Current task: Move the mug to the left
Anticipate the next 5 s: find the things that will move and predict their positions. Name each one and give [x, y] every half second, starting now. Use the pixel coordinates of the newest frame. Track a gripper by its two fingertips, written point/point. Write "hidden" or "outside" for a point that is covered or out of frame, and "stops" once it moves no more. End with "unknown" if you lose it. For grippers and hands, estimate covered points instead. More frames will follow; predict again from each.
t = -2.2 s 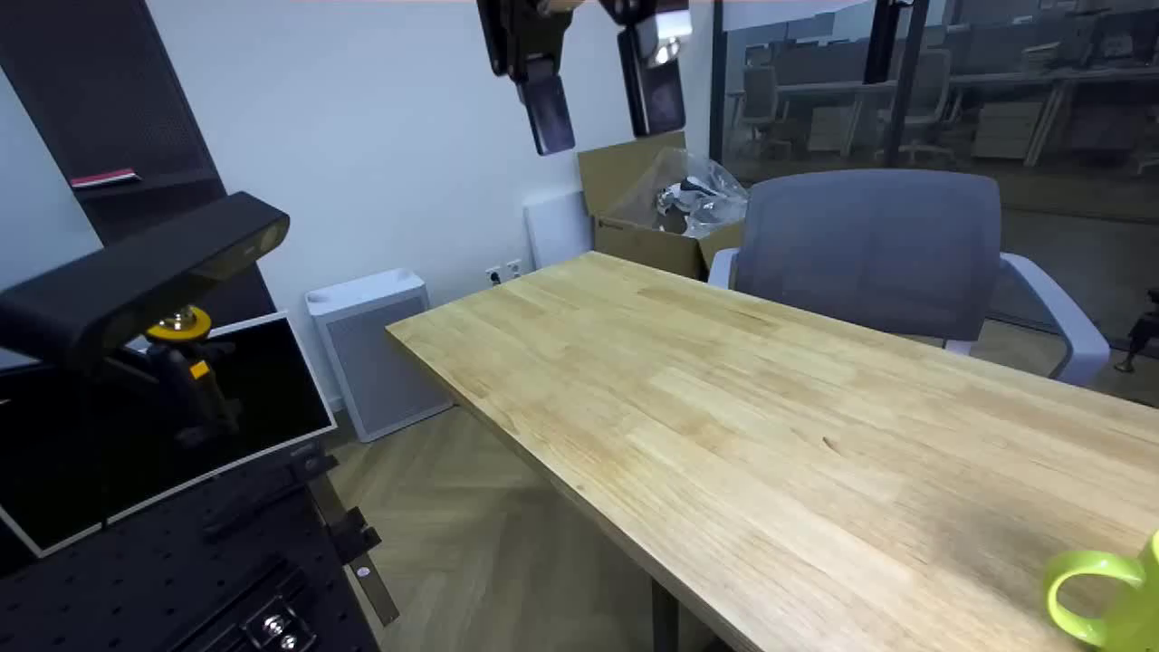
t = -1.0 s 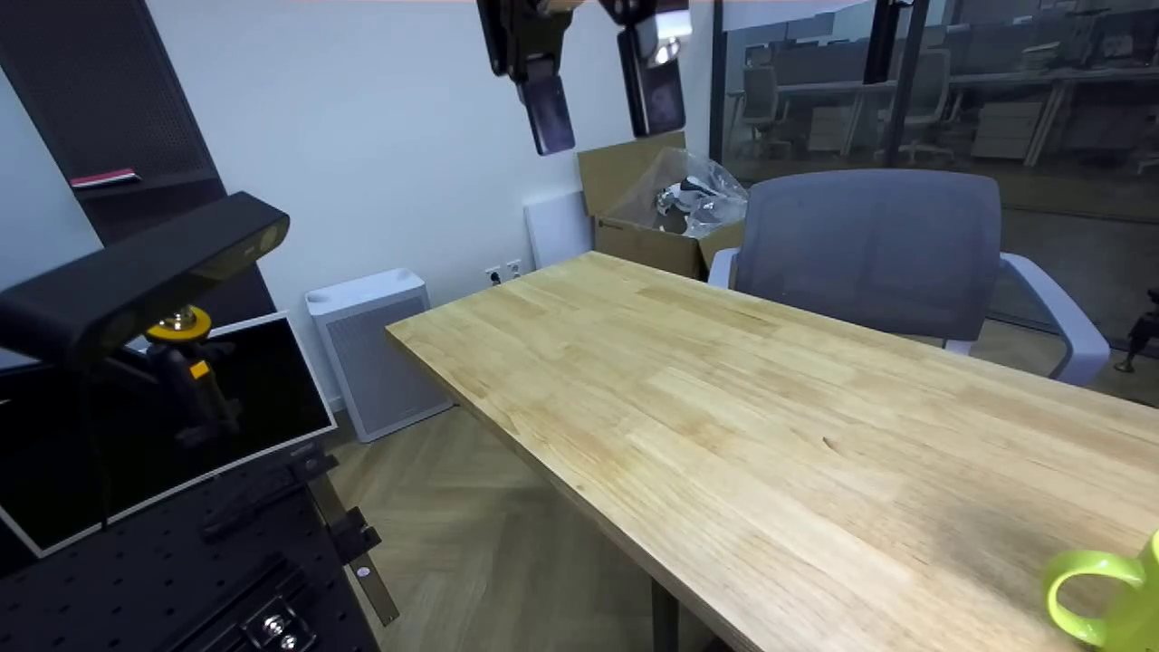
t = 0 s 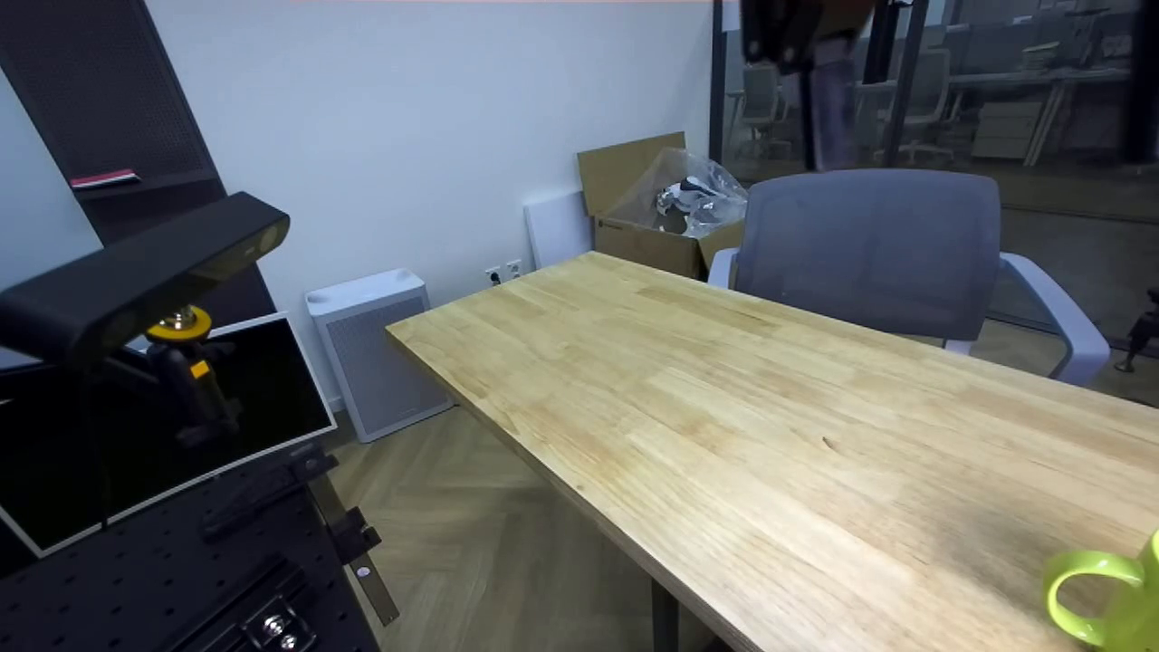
black two-finger gripper: [811, 170]/[838, 167] [998, 183]/[1030, 179] outside outside outside outside outside outside outside outside outside

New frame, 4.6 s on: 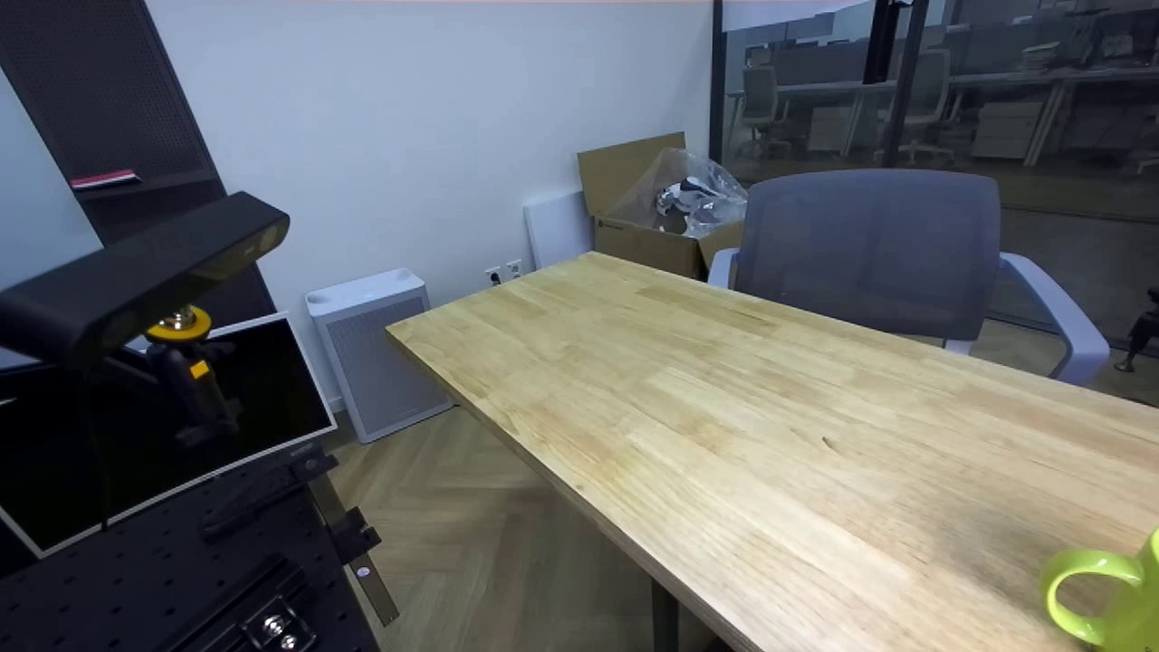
lime green cartoon mug: [1126, 598] [1126, 598] [1126, 598] [1126, 598] [1126, 598] [1126, 598] [1134, 607] [1145, 619] [1153, 598] hidden hidden

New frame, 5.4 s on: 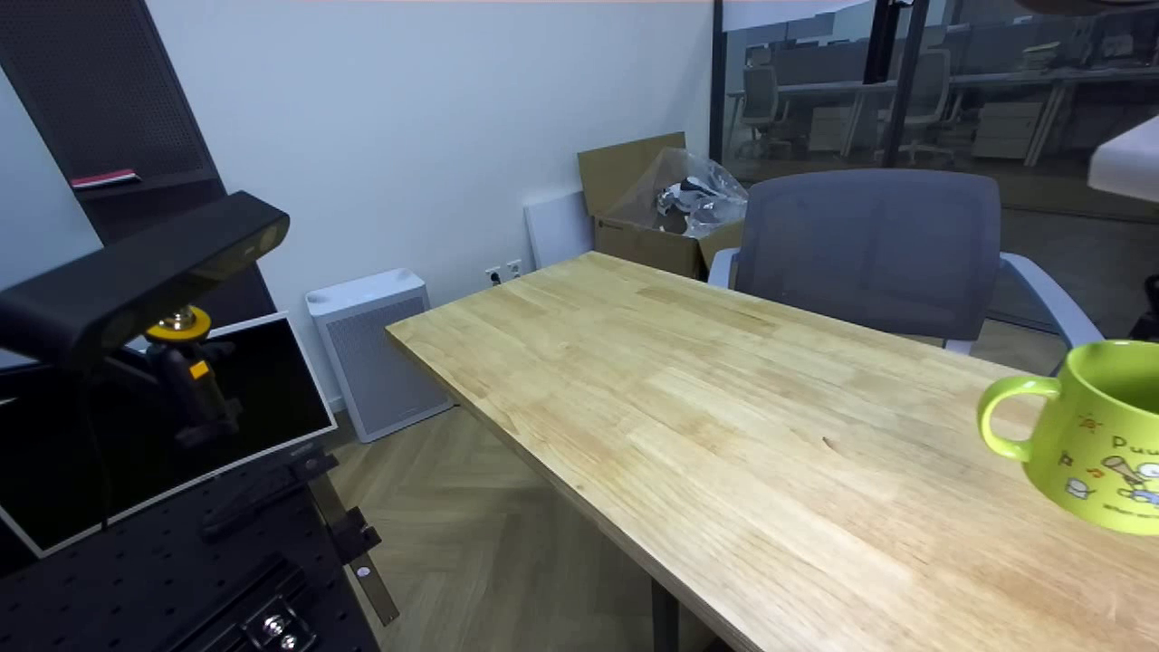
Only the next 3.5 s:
lime green cartoon mug: [1101, 435] [957, 423] [889, 435] [882, 462] [882, 484] [893, 497] stops
black two-finger gripper: outside [1007, 433]/[1025, 446] [940, 444]/[958, 456] [935, 471]/[954, 483] [935, 493]/[954, 507] [939, 499]/[974, 527] [945, 484]/[1049, 548] [957, 388]/[1119, 458]

